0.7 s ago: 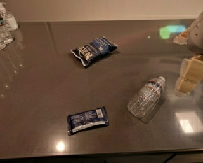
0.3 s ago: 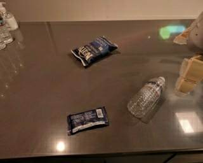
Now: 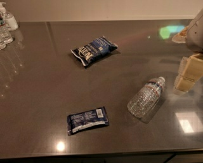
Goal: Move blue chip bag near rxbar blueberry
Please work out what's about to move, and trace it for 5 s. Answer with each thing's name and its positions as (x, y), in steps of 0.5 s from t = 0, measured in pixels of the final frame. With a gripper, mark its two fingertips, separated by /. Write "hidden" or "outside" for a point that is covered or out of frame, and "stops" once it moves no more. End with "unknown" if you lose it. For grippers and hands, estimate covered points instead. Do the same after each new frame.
robot gripper: (178, 93)/(173, 40) (169, 87)/(165, 39) (157, 80)/(155, 38) (143, 72)/(144, 36) (128, 65)/(134, 34) (121, 62)/(128, 34) (114, 59)/(121, 34) (110, 59)/(117, 36) (106, 58)/(114, 37) (103, 58)/(110, 38) (102, 56)/(107, 42)

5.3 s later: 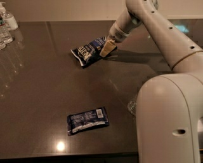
blue chip bag: (94, 51) (95, 50) (97, 48) (96, 48) (95, 49) (91, 56) (87, 65) (83, 73) (81, 80) (79, 85) (78, 89)
robot gripper: (102, 55)/(104, 45) (104, 53)/(105, 45) (105, 50)/(106, 43) (104, 50)/(106, 43) (104, 53)/(105, 45) (101, 59)/(103, 51) (97, 67)/(99, 59) (94, 75)/(96, 66) (93, 81)/(95, 72) (91, 86)/(93, 77) (91, 94)/(95, 71)

